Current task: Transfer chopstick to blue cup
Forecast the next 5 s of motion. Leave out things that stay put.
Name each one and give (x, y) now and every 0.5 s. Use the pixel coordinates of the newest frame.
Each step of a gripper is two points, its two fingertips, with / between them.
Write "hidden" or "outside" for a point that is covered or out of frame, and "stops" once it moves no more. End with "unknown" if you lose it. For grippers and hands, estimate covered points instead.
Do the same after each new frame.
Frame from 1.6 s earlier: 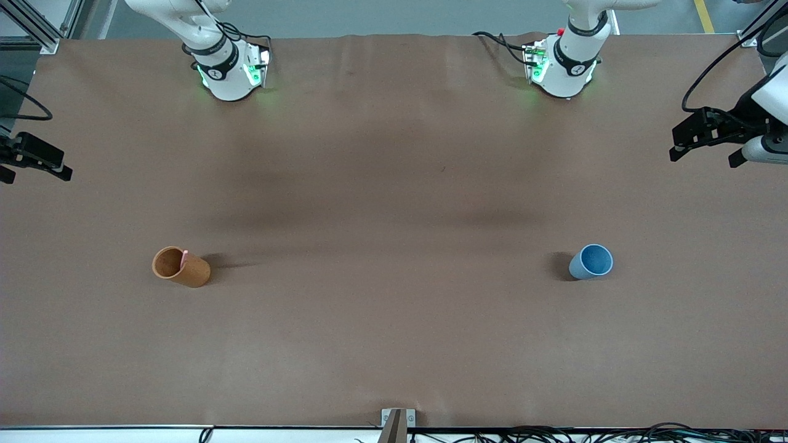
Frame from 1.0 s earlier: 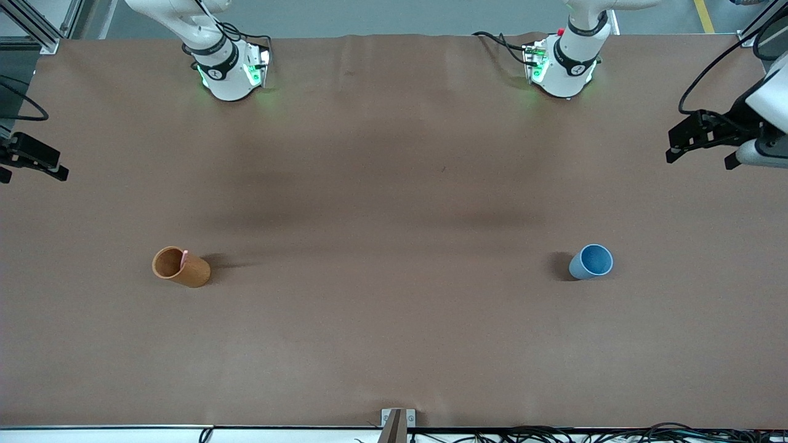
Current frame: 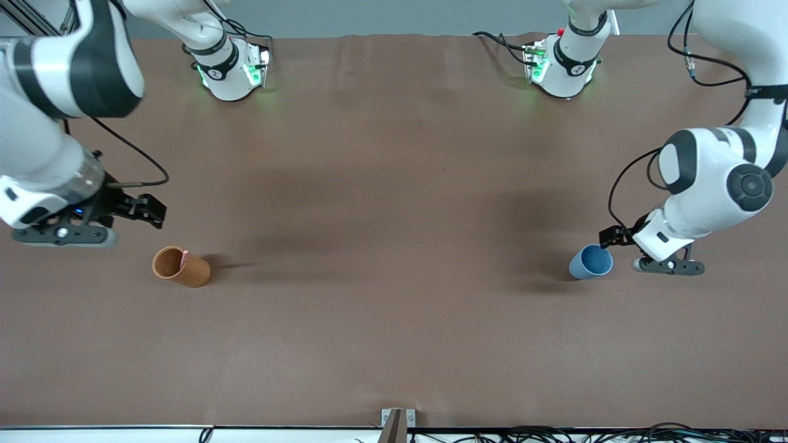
blue cup: (591, 262) (591, 262) (591, 262) (569, 255) (488, 229) (439, 219) (420, 223) (406, 227) (409, 233) stops
pink chopstick: (183, 261) (183, 261) (183, 261) hidden hidden hidden hidden hidden (121, 233) (113, 214) (216, 209)
robot's left gripper: (604, 246)/(640, 249) (589, 256)/(621, 258) (598, 262)/(605, 262) (598, 261)/(600, 261) (494, 227)/(496, 227) (429, 206)/(430, 206) (420, 217)/(421, 216) (418, 225)/(420, 225) (418, 231)/(423, 230) (434, 250)/(464, 241) (522, 243)/(564, 235)
robot's right gripper: (111, 223)/(157, 224) (150, 239)/(183, 237) (168, 242)/(195, 239) (172, 250)/(197, 247) (171, 254)/(191, 250) (173, 258)/(187, 255) (174, 259)/(178, 259) (137, 254)/(142, 253) (88, 219)/(94, 220) (48, 196)/(53, 197) (163, 196)/(168, 196)

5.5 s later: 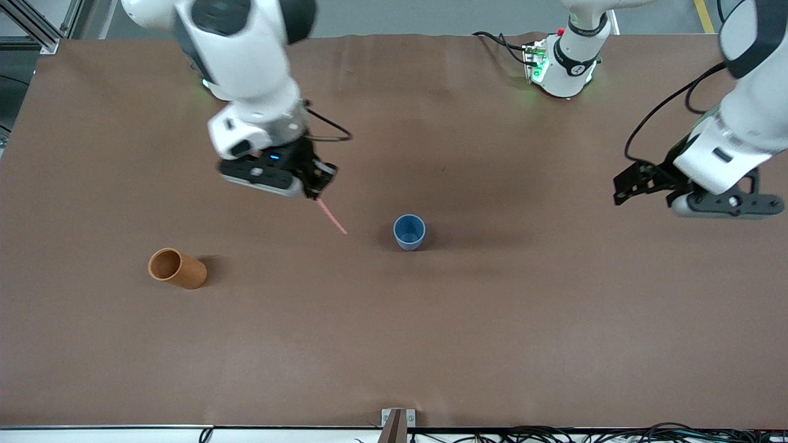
pink chopstick: (331, 215) (387, 219) (402, 213) (401, 218) (399, 224) (397, 217) stops
robot's left gripper: (618, 201)/(666, 203) (643, 149)/(696, 153) (649, 151)/(702, 156) (650, 153)/(703, 157) (648, 156)/(701, 160) stops
robot's right gripper: (312, 195)/(316, 196) (378, 201)/(382, 202) (395, 194)/(399, 195) (399, 206)/(403, 207) (390, 207)/(413, 212) (350, 206)/(391, 217) (229, 209)/(276, 218) (76, 197)/(123, 206) (25, 176)/(74, 186) (30, 151)/(83, 158) (32, 139)/(83, 144)

